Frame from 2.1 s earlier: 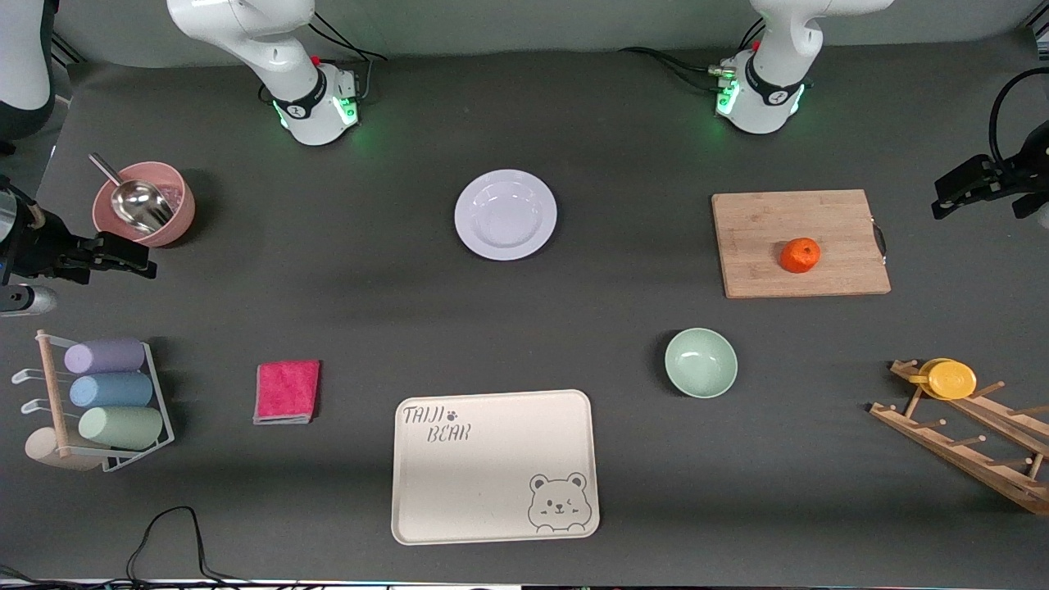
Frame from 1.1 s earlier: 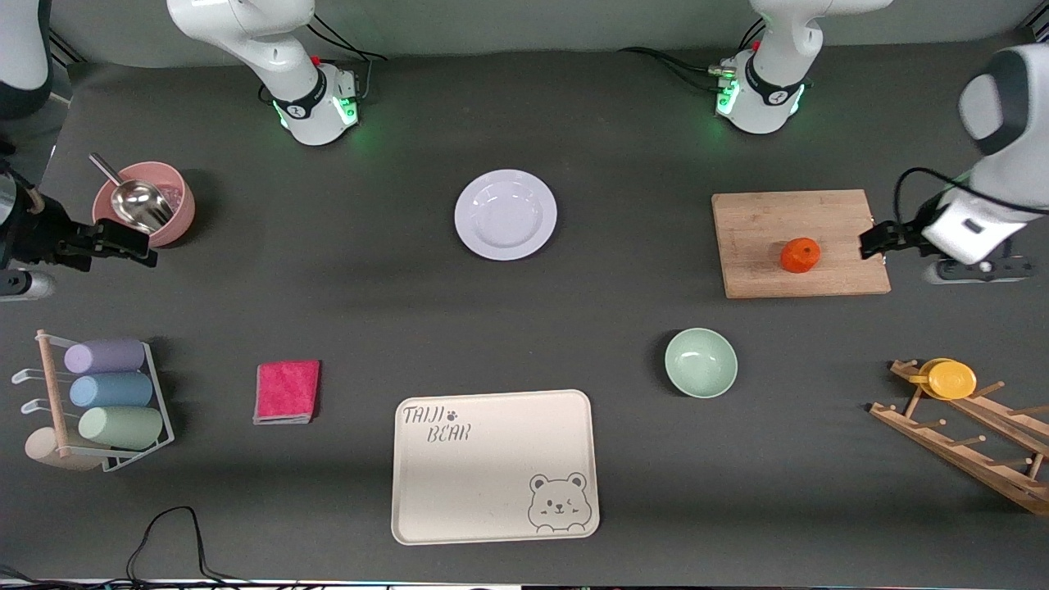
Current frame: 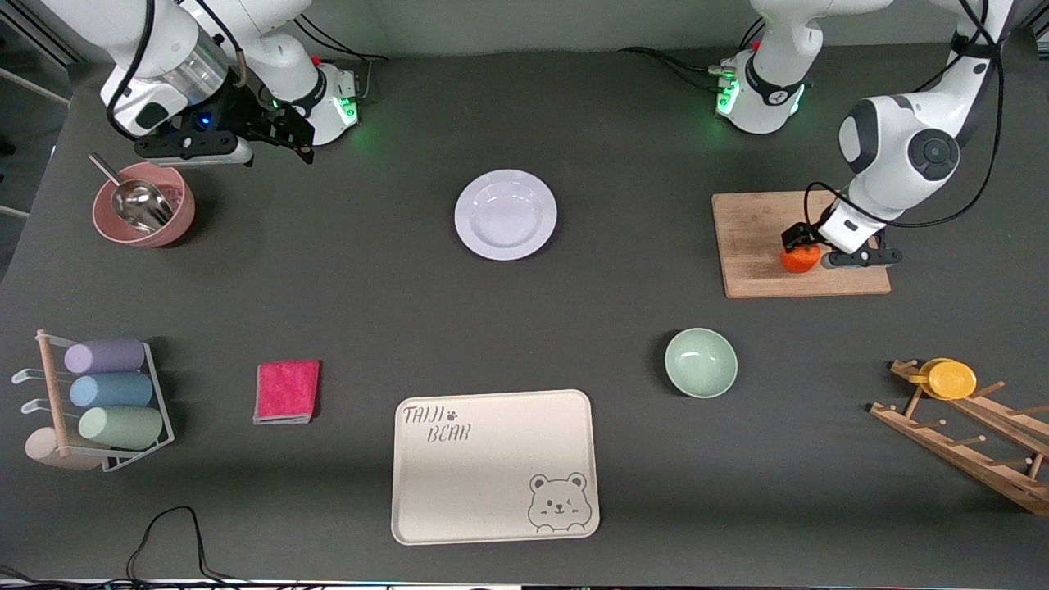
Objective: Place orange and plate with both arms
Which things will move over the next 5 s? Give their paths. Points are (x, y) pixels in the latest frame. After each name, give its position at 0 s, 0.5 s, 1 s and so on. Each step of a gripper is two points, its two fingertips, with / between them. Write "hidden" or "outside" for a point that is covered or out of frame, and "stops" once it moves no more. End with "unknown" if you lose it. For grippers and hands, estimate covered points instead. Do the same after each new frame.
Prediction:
orange: (800, 254) (800, 254) (798, 256) (803, 251) (756, 211) (622, 184) (549, 184) hidden hidden (516, 213) (516, 213)
robot's left gripper: (789, 249)/(831, 247) (783, 253)/(825, 251) (782, 254)/(816, 253) (788, 248)/(820, 248) (759, 210)/(796, 206) (606, 176)/(643, 169) (507, 189)/(539, 183) (497, 207)/(526, 201) (501, 215)/(538, 206) (567, 251)/(611, 235) (769, 285)/(822, 267)
robot's right gripper: (254, 163)/(309, 160) (293, 173)/(336, 162) (340, 195)/(365, 177) (385, 219)/(397, 200) (404, 226)/(411, 207) (409, 220)/(414, 203) (414, 217)/(418, 206) (411, 220)/(414, 209) (410, 222)/(414, 211) (431, 225)/(435, 214) (460, 226)/(465, 214)

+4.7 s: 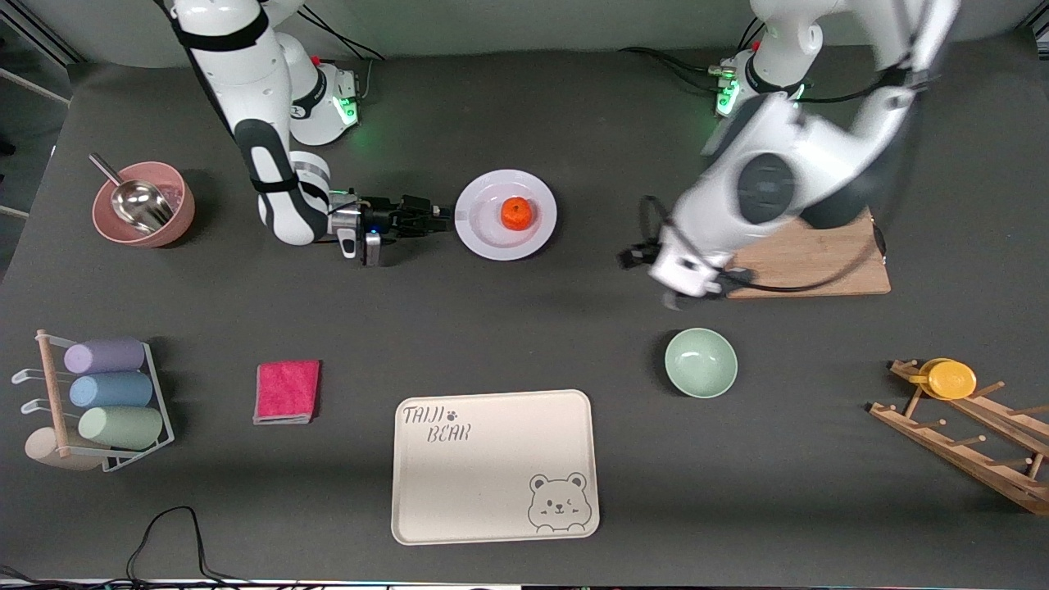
orange: (516, 213) (516, 213) (520, 214) (524, 213) (517, 235) (498, 307) (493, 392) (504, 412) (512, 430) stops
pale lavender plate: (505, 215) (505, 215) (510, 215) (514, 214) (505, 236) (485, 307) (479, 392) (490, 411) (499, 428) stops
robot's left gripper: (638, 262)/(687, 246) (867, 292)/(924, 276) (954, 284)/(1019, 277) (975, 277)/(1041, 268) (941, 248)/(1009, 243) (904, 220)/(969, 219) (874, 217)/(937, 217) stops
robot's right gripper: (448, 225)/(452, 214) (461, 226)/(465, 216) (465, 223)/(466, 222) (468, 224)/(468, 223) (460, 229)/(459, 228) (430, 311)/(430, 310) (425, 410)/(425, 410) (446, 427)/(446, 426) (450, 429)/(450, 429) (447, 431)/(448, 430) (437, 432)/(442, 425)

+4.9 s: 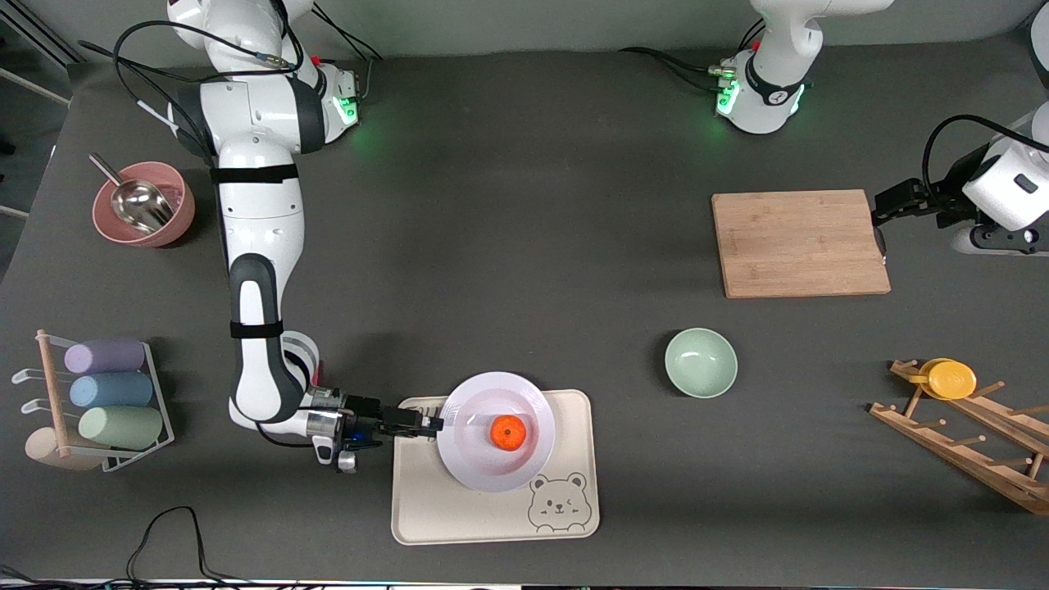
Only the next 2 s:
robot's right gripper: (439, 433)/(444, 427) (393, 429)/(407, 424) (270, 384)/(306, 366) (130, 318)/(189, 303) (84, 275)/(148, 265)

